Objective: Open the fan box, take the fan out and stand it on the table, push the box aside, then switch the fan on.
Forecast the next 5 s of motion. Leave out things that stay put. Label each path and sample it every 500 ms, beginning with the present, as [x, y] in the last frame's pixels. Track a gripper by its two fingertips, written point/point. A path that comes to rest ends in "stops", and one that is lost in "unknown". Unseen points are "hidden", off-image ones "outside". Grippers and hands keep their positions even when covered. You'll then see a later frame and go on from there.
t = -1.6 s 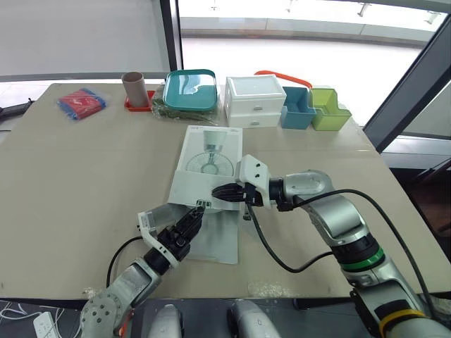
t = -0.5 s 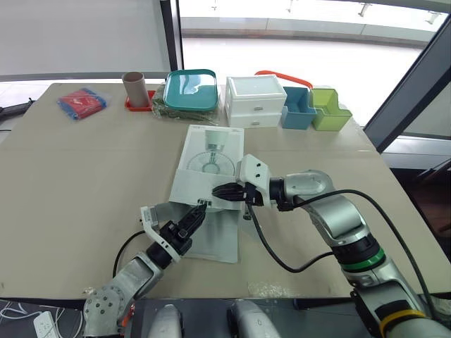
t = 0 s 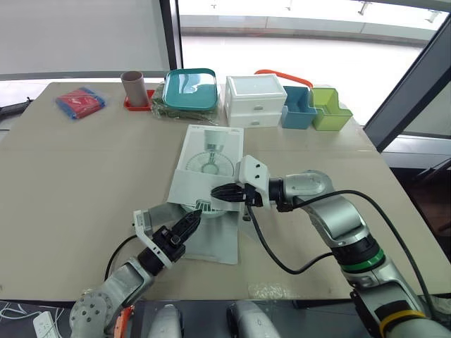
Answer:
mint green desk fan: [206, 184] [203, 193] [199, 202] [196, 211] [195, 216] [196, 215] [199, 211] [200, 211] [200, 219] [198, 232] [197, 246]
left gripper: [201, 210]/[199, 213] [194, 223]/[193, 227] [188, 237]/[186, 241] [182, 250]/[180, 254] [179, 257]/[177, 260] [172, 244]/[169, 248] [174, 233]/[172, 238] [172, 238]/[170, 242] [171, 249]/[169, 253] [168, 269]/[166, 273] [164, 290]/[162, 294]
right gripper: [211, 191]/[211, 194] [209, 192]/[208, 195] [206, 192]/[206, 196] [204, 193]/[203, 196] [203, 192]/[203, 195] [203, 189]/[202, 193] stops

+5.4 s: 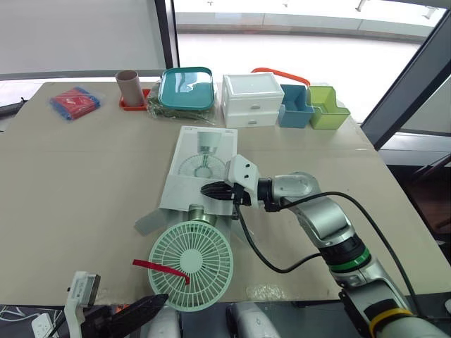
left gripper: [168, 294]/[166, 298] [129, 301]/[138, 311] [107, 255]/[123, 289] [119, 263]/[131, 303] [120, 263]/[132, 303] [113, 236]/[131, 273] [105, 203]/[129, 234] [127, 221]/[139, 250] [155, 245]/[152, 273] [164, 248]/[159, 272] [170, 251]/[164, 271]

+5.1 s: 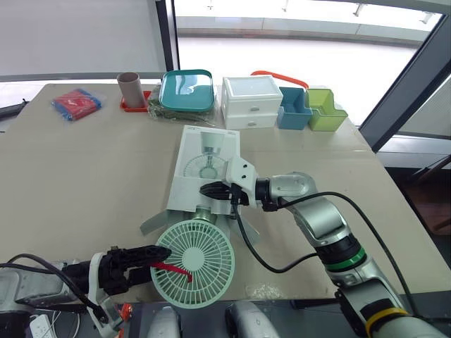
mint green desk fan: [197, 246] [197, 245] [194, 251] [192, 254] [191, 254] [190, 258] [194, 261] [198, 265] [203, 269] [196, 261] [171, 235]
white cardboard fan box: [205, 189] [205, 189] [205, 189] [203, 188] [202, 188] [201, 188] [200, 189] [199, 189] [198, 189] stops
left gripper: [171, 252]/[165, 270] [171, 254]/[164, 270] [166, 261]/[161, 276] [164, 263]/[158, 278] [162, 262]/[156, 279] [160, 264]/[154, 285] [164, 261]/[158, 289] [168, 257]/[162, 292] [172, 254]/[167, 295] [159, 244]/[161, 287] [121, 227]/[140, 262]
right gripper: [200, 188]/[199, 192] [200, 188]/[199, 192] [200, 188]/[199, 192] [199, 181]/[199, 184] [200, 174]/[199, 177] [200, 175]/[199, 178] [199, 176]/[198, 179] [197, 176]/[197, 180] [196, 176]/[195, 181] [194, 177]/[193, 181] [190, 176]/[190, 180]

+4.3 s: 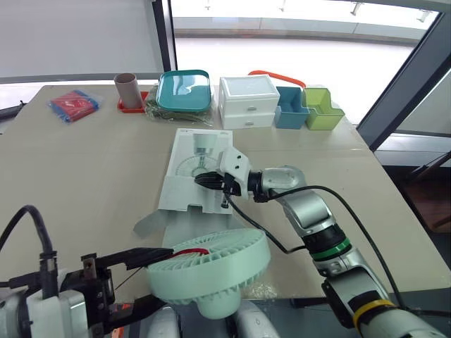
mint green desk fan: [206, 271] [181, 246] [156, 220] [128, 186] [93, 148] [65, 133] [59, 146] [52, 159] [55, 157] [58, 154] [61, 153]
left gripper: [174, 251]/[169, 296] [136, 234]/[148, 272] [98, 216]/[127, 247] [60, 186]/[101, 211] [22, 147]/[60, 167] [0, 134]/[28, 147] [0, 151]/[30, 158] [0, 168]/[32, 168] [3, 167]/[36, 164] [6, 165]/[40, 161] [13, 163]/[48, 158]
right gripper: [195, 177]/[195, 181] [192, 176]/[191, 180] [188, 176]/[187, 180] [186, 175]/[186, 180] [186, 175]/[185, 180] [185, 175]/[184, 179] [183, 173]/[182, 177] [181, 171]/[180, 175] [187, 173]/[186, 177] [194, 174]/[193, 179] [193, 174]/[192, 178]

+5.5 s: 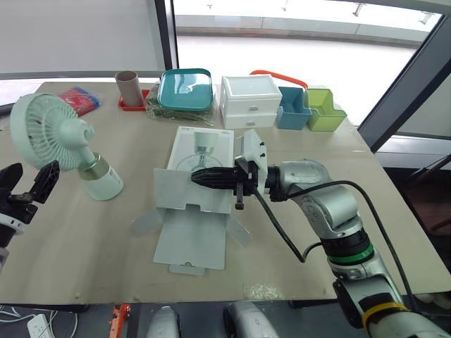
white cardboard fan box: [198, 188] [198, 188] [198, 188] [199, 188] [199, 188] [199, 187] [203, 186] [210, 185] [221, 187] [252, 197] [291, 180]
left gripper: [20, 163]/[57, 161] [16, 154]/[55, 154] [55, 136]/[92, 154] [106, 155]/[134, 178] [138, 171]/[158, 200] [140, 184]/[156, 220] [144, 189]/[158, 227] [149, 189]/[163, 227] [155, 190]/[167, 227] [160, 190]/[170, 228] [164, 190]/[173, 228]
right gripper: [192, 174]/[191, 178] [192, 173]/[191, 178] [197, 173]/[194, 180] [224, 170]/[215, 194] [239, 176]/[225, 210] [233, 196]/[220, 228] [238, 203]/[228, 227] [250, 201]/[245, 214] [266, 198]/[265, 201] [302, 186]/[301, 189] [331, 184]/[330, 188]

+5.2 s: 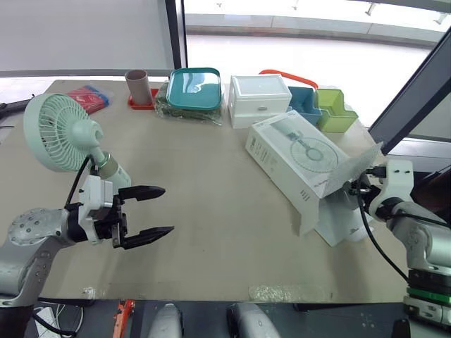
left gripper: [166, 190]/[175, 227] [166, 191]/[175, 228] [167, 191]/[175, 228] [168, 183]/[177, 218] [168, 174]/[180, 206] [151, 178]/[172, 209] [130, 185]/[161, 214] [35, 168]/[87, 173] [19, 164]/[67, 159] [37, 156]/[78, 150] [32, 154]/[75, 147]
right gripper: [342, 184]/[342, 188] [349, 184]/[348, 188] [356, 183]/[348, 190] [358, 151]/[333, 172] [289, 153]/[271, 184] [254, 158]/[240, 191] [232, 163]/[221, 194] [216, 154]/[209, 184] [215, 151]/[206, 181] [218, 155]/[209, 184] [218, 157]/[210, 185]

